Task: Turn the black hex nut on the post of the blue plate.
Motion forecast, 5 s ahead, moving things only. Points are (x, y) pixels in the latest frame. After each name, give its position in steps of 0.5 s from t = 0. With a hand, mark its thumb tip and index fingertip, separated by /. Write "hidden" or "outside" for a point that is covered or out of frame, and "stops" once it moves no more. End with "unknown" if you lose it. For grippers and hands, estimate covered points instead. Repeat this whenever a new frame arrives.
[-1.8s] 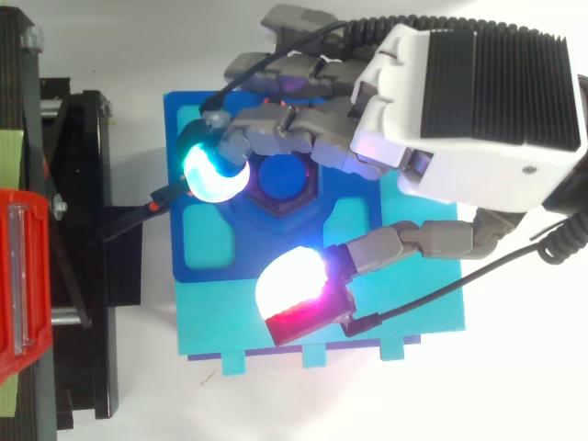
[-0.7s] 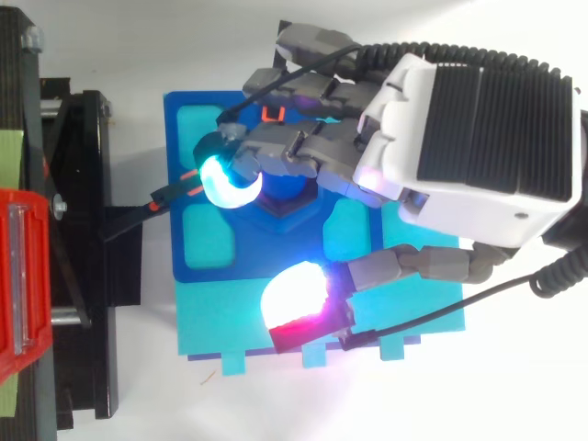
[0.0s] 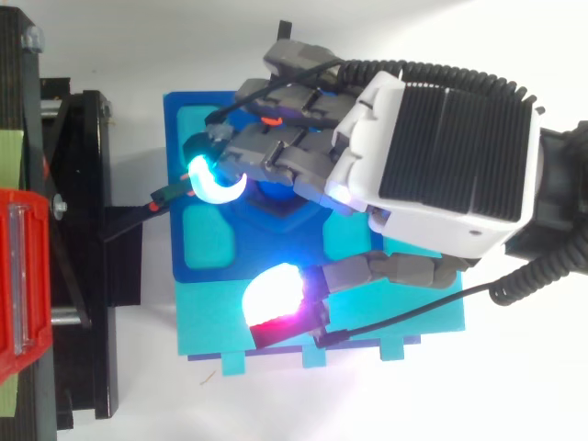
five-fingered robot hand: (263, 300)/(217, 186) (264, 319)/(212, 203) (271, 311)/(219, 205) (282, 285)/(226, 186) (292, 245)/(236, 148) (287, 230)/(225, 124) (270, 244)/(206, 131) (256, 285)/(197, 171) (264, 297)/(210, 186) (275, 282)/(223, 179) (283, 255)/(233, 158)

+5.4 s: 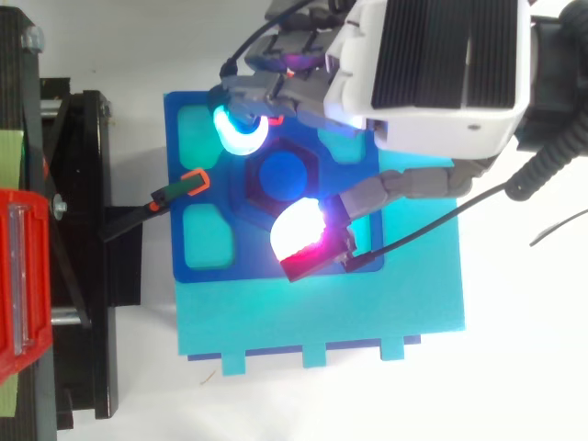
five-fingered robot hand: (289, 231)/(241, 138) (279, 217)/(220, 122) (274, 244)/(217, 146) (268, 271)/(213, 169) (263, 299)/(209, 193) (272, 276)/(218, 176) (282, 253)/(228, 159) (280, 245)/(221, 150) (270, 248)/(205, 148) (275, 248)/(210, 148) (283, 248)/(221, 150)

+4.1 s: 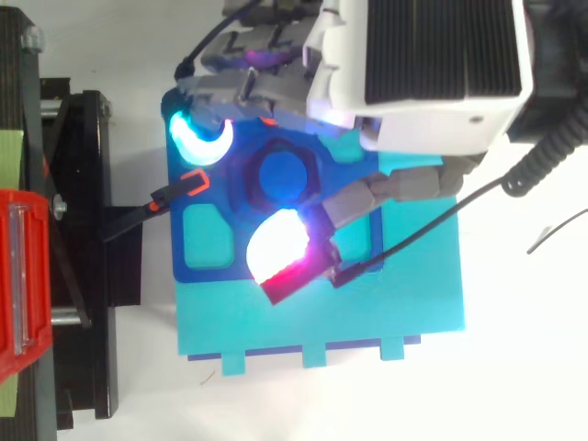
five-fingered robot hand: (268, 248)/(201, 147) (277, 248)/(212, 149) (285, 247)/(223, 151) (293, 247)/(233, 152) (302, 225)/(241, 130) (293, 236)/(233, 135) (271, 271)/(213, 160) (272, 282)/(218, 174) (285, 270)/(226, 168) (301, 238)/(246, 140) (303, 224)/(247, 122)

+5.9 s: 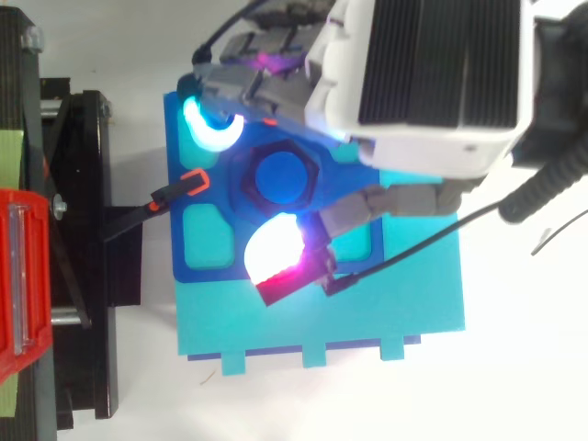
five-fingered robot hand: (266, 252)/(213, 133) (260, 301)/(212, 180) (269, 326)/(213, 198) (279, 323)/(208, 198) (283, 317)/(204, 197) (290, 309)/(217, 191) (301, 298)/(239, 182) (308, 283)/(255, 168) (287, 290)/(228, 172) (267, 303)/(200, 189) (270, 303)/(213, 200)

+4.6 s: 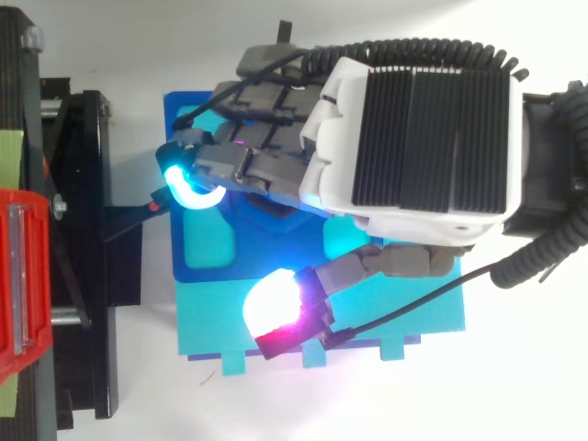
five-fingered robot hand: (264, 306)/(195, 192) (271, 302)/(218, 202) (275, 288)/(221, 190) (281, 267)/(224, 171) (279, 247)/(220, 151) (261, 257)/(202, 158) (252, 285)/(198, 185) (254, 306)/(209, 207) (266, 294)/(221, 200) (275, 260)/(225, 166) (273, 243)/(226, 151)

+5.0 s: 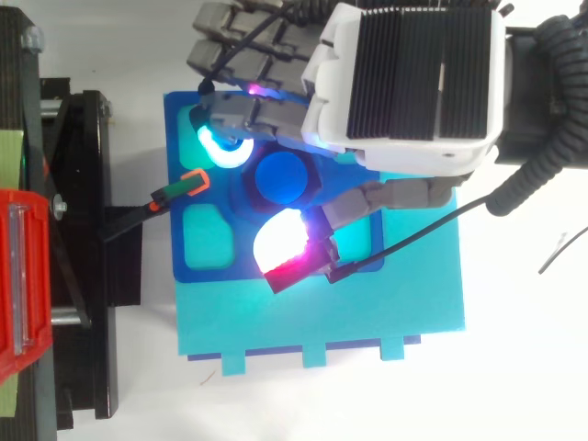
five-fingered robot hand: (273, 243)/(226, 151) (259, 276)/(210, 176) (250, 302)/(201, 198) (263, 297)/(218, 198) (272, 266)/(225, 172) (274, 243)/(225, 151) (255, 256)/(203, 155) (253, 276)/(201, 182) (278, 262)/(207, 189) (299, 247)/(213, 194) (302, 241)/(218, 195)

